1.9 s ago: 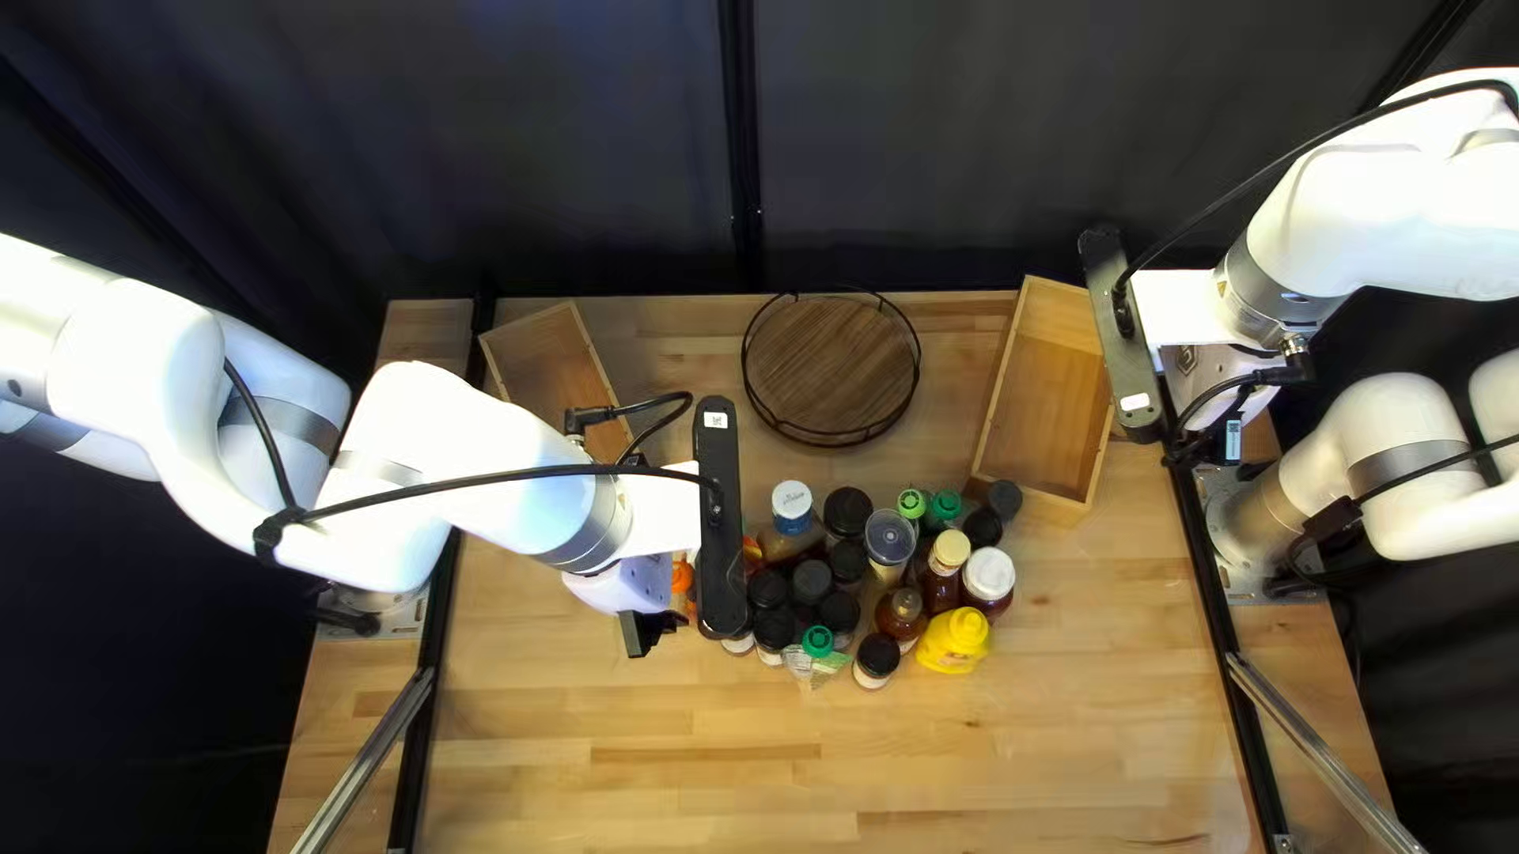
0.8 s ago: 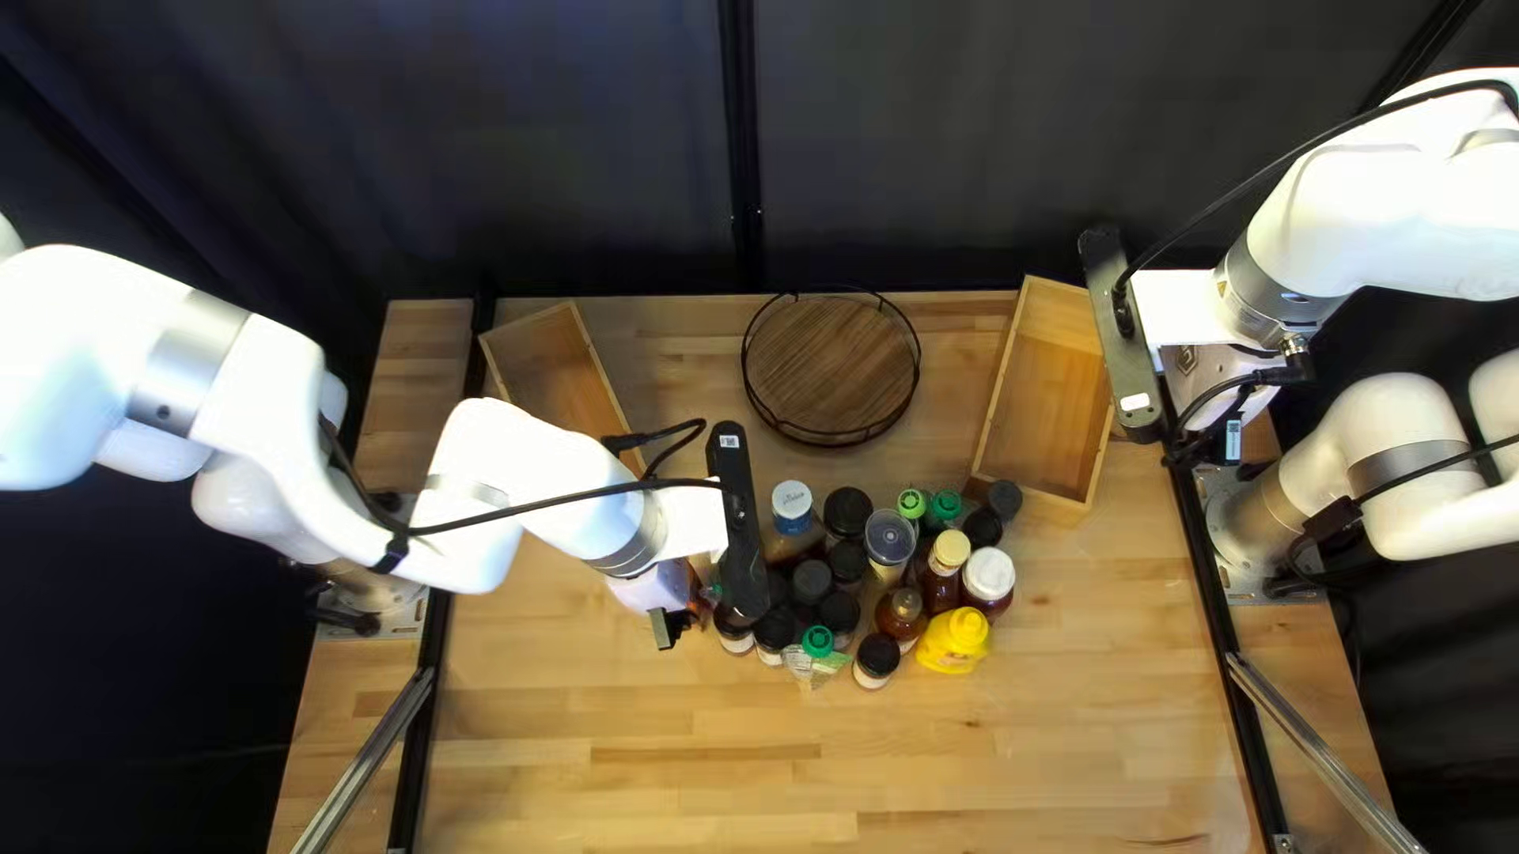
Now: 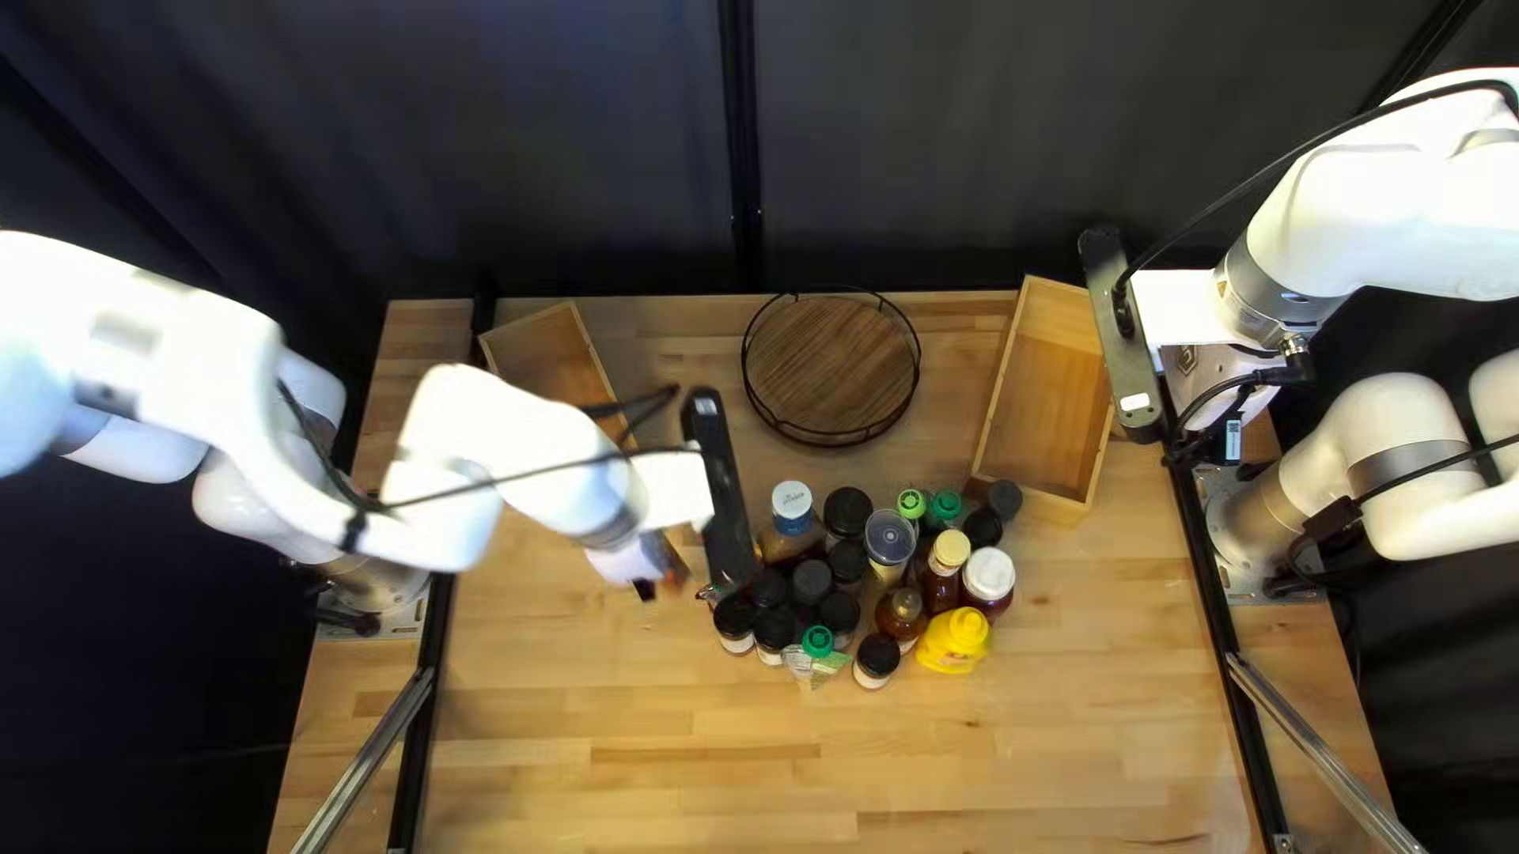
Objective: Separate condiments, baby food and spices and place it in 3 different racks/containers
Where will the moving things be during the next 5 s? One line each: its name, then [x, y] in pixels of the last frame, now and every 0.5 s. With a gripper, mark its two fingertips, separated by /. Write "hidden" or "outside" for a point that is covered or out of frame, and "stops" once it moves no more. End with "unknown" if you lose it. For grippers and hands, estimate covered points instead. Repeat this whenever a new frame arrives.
orange-capped hot sauce bottle: [667, 562] [605, 464] [579, 391] [572, 374] [564, 358] hidden hidden hidden [562, 353] [562, 353] hidden
green-capped orange sauce bottle: [741, 550] [741, 550] [741, 550] [741, 550] [741, 550] [741, 550] [741, 550] [741, 550] [741, 550] [736, 537] [697, 489]
left gripper: [657, 576]/[646, 536] [600, 467]/[586, 431] [574, 387]/[558, 353] [579, 374]/[555, 330] [583, 361]/[551, 307] [639, 439]/[617, 377] [712, 546]/[705, 477] [725, 549]/[711, 488] [738, 552]/[717, 499] [733, 532]/[719, 501] [690, 485]/[680, 454]

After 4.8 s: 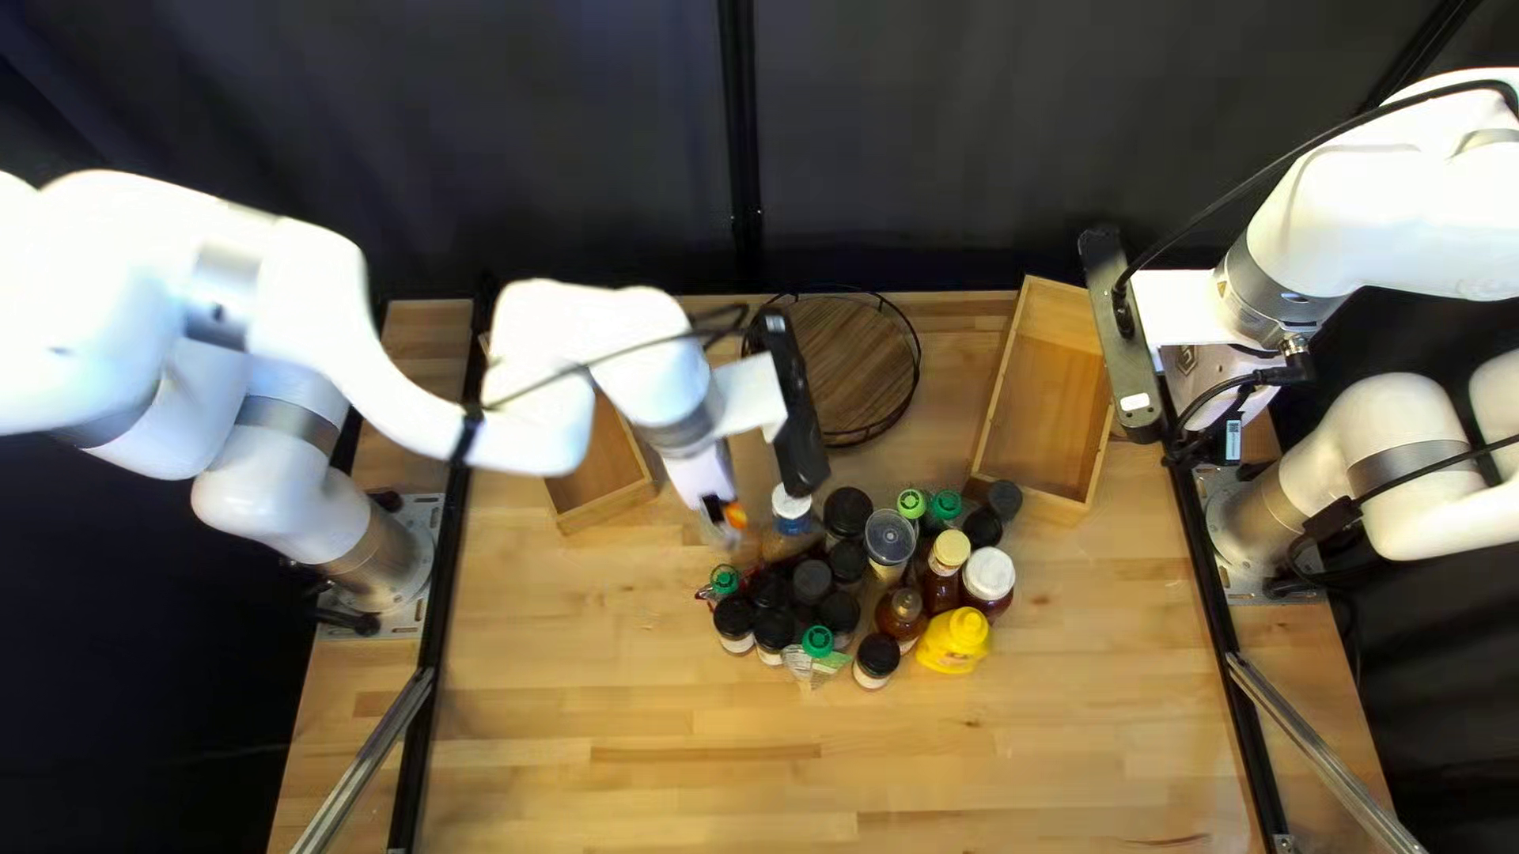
green-capped orange sauce bottle: [729, 512] [631, 443] [574, 422] [549, 393] [535, 372] stops
red sriracha bottle: [731, 593] [731, 593] [731, 593] [731, 593] [731, 593] [731, 593] [731, 593] hidden hidden [698, 550] [645, 492]
left gripper: [724, 510]/[710, 479] [619, 433]/[620, 403] [556, 419]/[560, 388] [533, 392]/[543, 354] [535, 383]/[542, 334] [600, 448]/[591, 388] [698, 573]/[685, 509] [744, 632]/[728, 568] [739, 611]/[726, 576] [699, 569]/[685, 536] [647, 499]/[631, 467]

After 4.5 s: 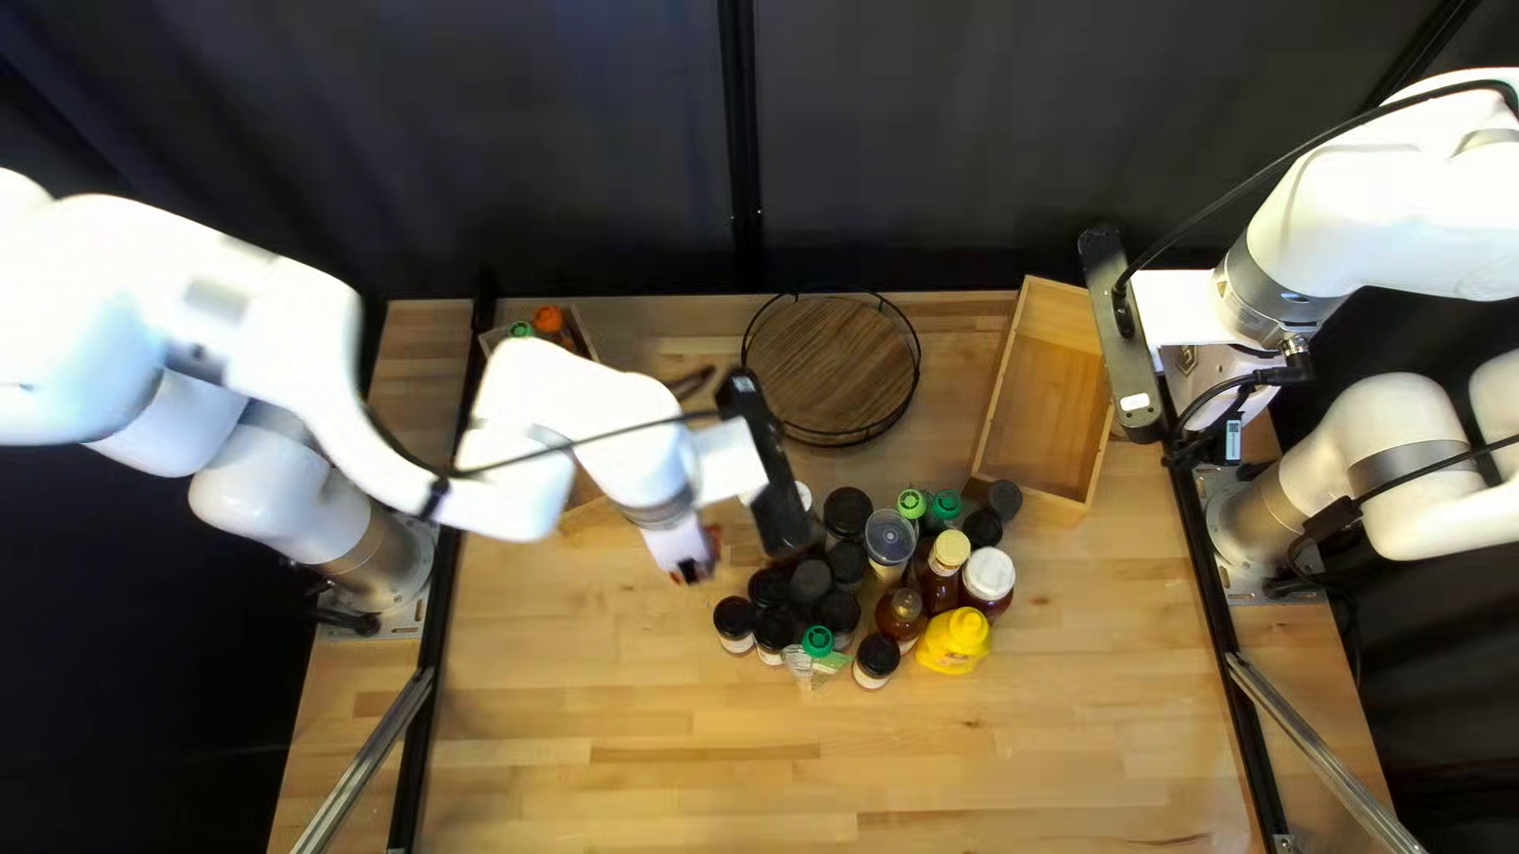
red sriracha bottle: [698, 550] [642, 490] [587, 430] [557, 401] [555, 403] hidden [555, 403] stops
white-capped blue-label bottle: [793, 529] [793, 529] [793, 529] [793, 529] [793, 529] [793, 529] [793, 529] [793, 529] [796, 479] [801, 400] [806, 321]
left gripper: [698, 567]/[684, 534] [645, 496]/[629, 464] [592, 425]/[574, 394] [577, 407]/[551, 361] [641, 476]/[613, 418] [732, 541]/[714, 479] [780, 545]/[765, 486] [789, 532]/[778, 484] [796, 468]/[786, 426] [801, 375]/[792, 335] [806, 283]/[797, 245]

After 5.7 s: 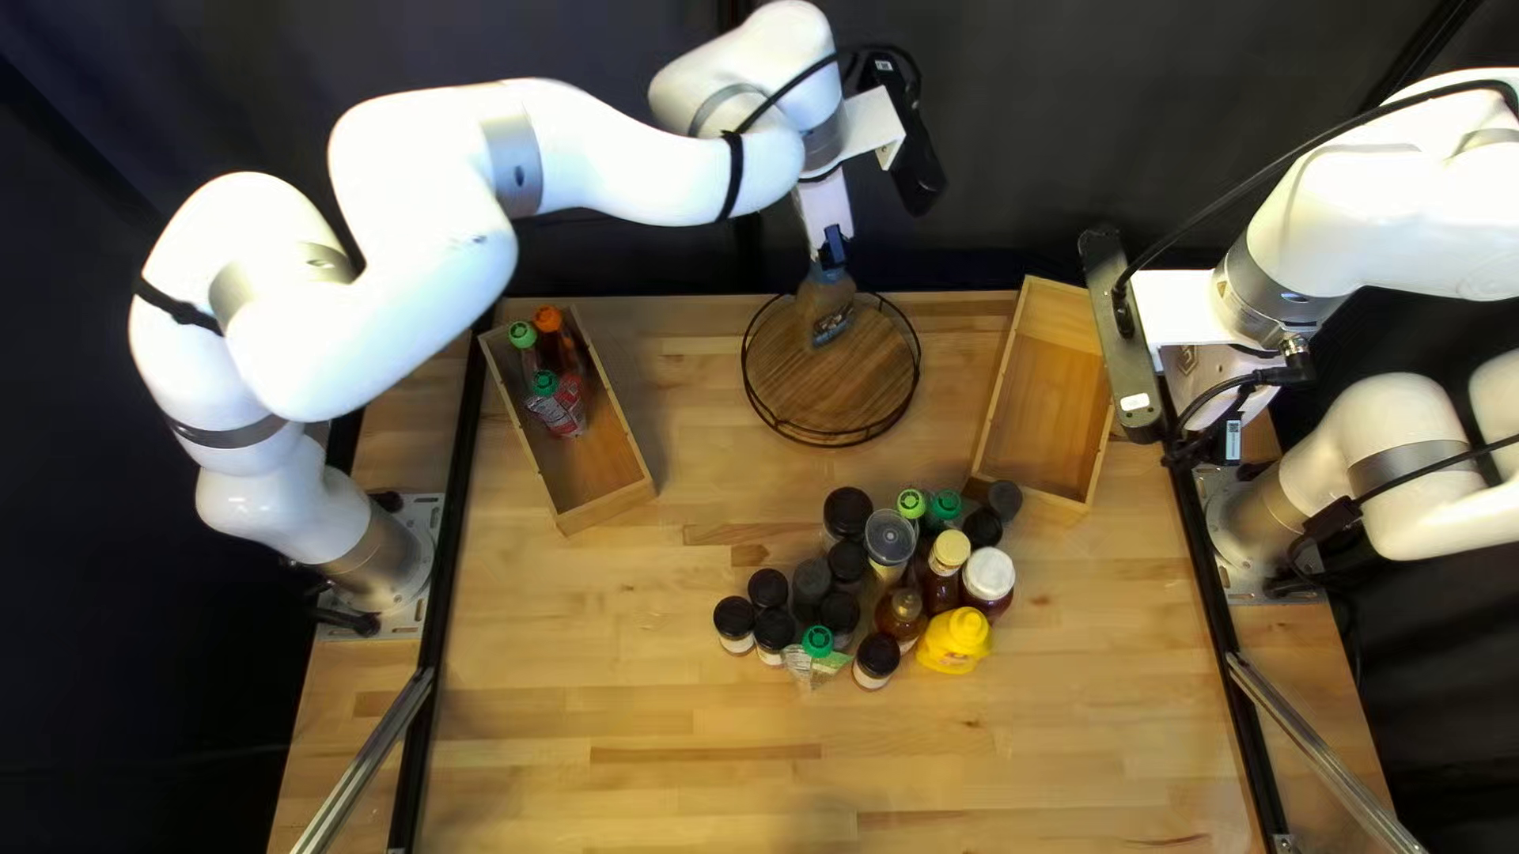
green sriracha bottle: [816, 655] [816, 655] [816, 655] [816, 655] hidden hidden hidden hidden [662, 511] [602, 444] [583, 403]
left gripper: [835, 266]/[821, 230] [848, 283]/[823, 239] [823, 343]/[805, 284] [790, 506]/[786, 439] [792, 616]/[792, 545] [808, 667]/[810, 596] [818, 667]/[819, 625] [739, 594]/[737, 559] [654, 517]/[648, 485] [598, 439]/[582, 409] [583, 393]/[561, 365]

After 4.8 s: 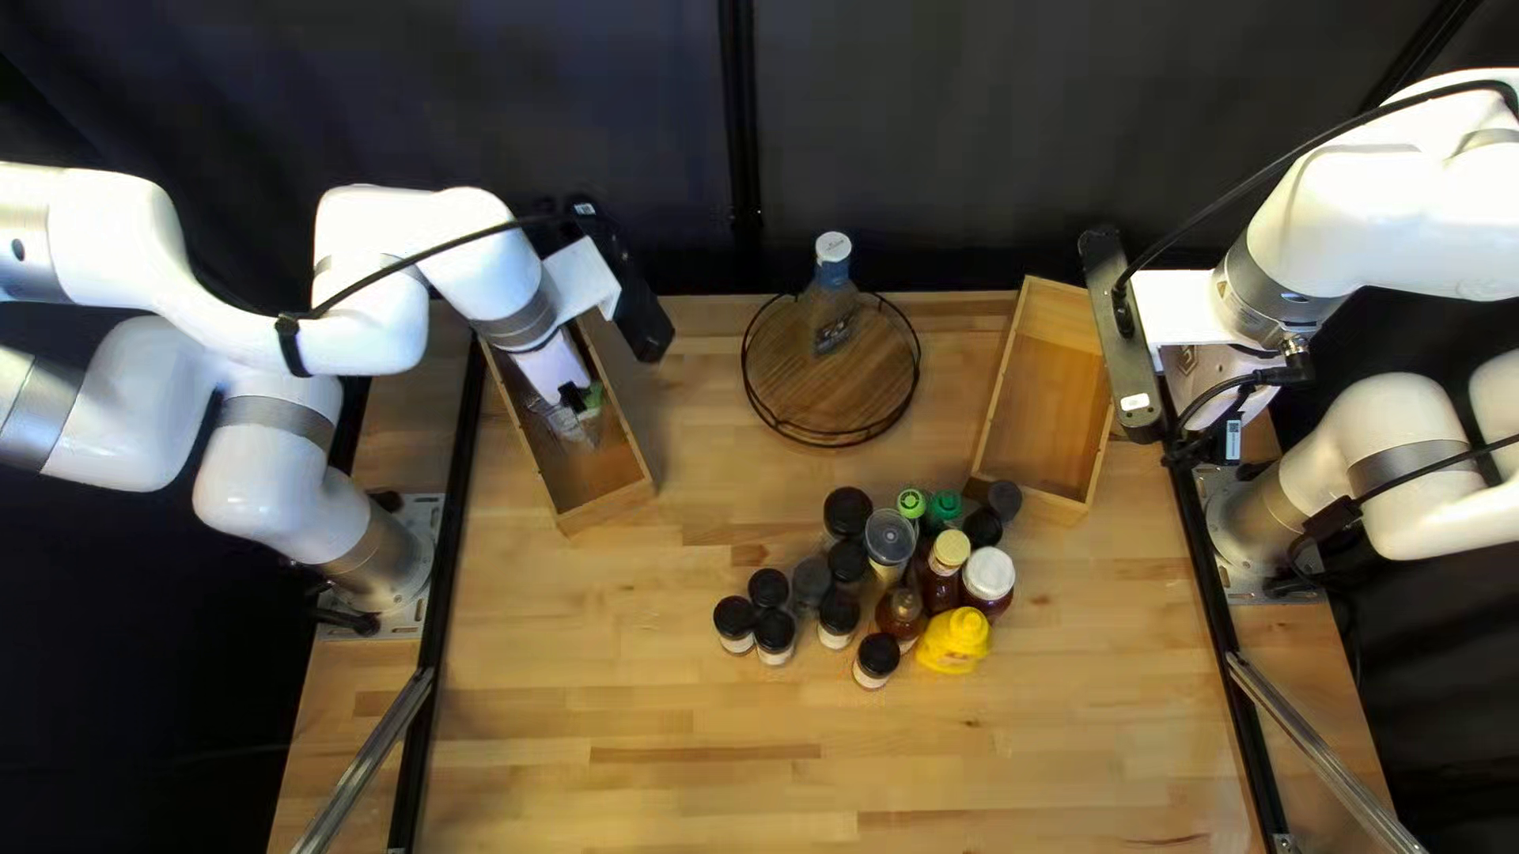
left gripper: [579, 401]/[560, 372] [587, 385]/[562, 358] [601, 400]/[559, 357] [643, 451]/[610, 398] [666, 433]/[662, 396] [636, 378]/[668, 362] [577, 357]/[630, 342] [517, 336]/[592, 321] [487, 325]/[572, 311] stops
right gripper: [1173, 463]/[1154, 384] [1173, 463]/[1154, 384] [1173, 463]/[1154, 384] [1173, 463]/[1154, 384] [1173, 463]/[1154, 384] [1173, 463]/[1154, 384] [1173, 463]/[1154, 384] [1173, 463]/[1154, 384] [1144, 463]/[1128, 384] [1001, 495]/[990, 417] [881, 590]/[877, 512]

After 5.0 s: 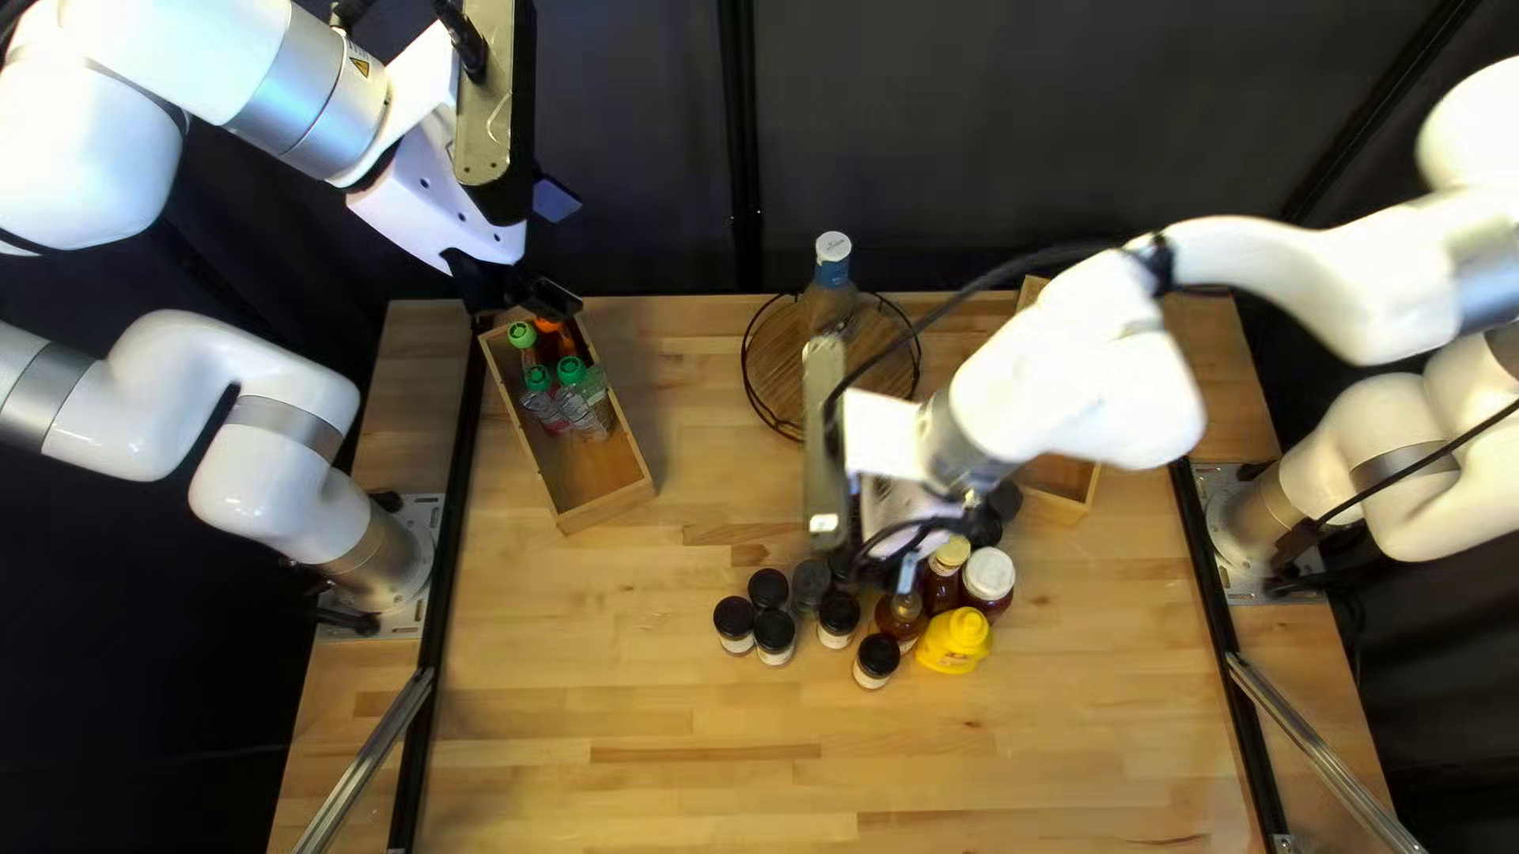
black-lidded spice jar: [736, 624] [736, 624] [736, 624] [736, 624] hidden hidden [898, 409] [993, 361] [1033, 356] [1042, 375] [1049, 389]
right gripper: [885, 588]/[881, 510] [836, 608]/[831, 537] [786, 628]/[781, 565] [738, 645]/[733, 593] [736, 638]/[731, 595] [788, 581]/[779, 539] [907, 416]/[898, 376] [1001, 365]/[1004, 328] [1039, 359]/[1048, 324] [1045, 379]/[1058, 345] [1044, 400]/[1070, 356]

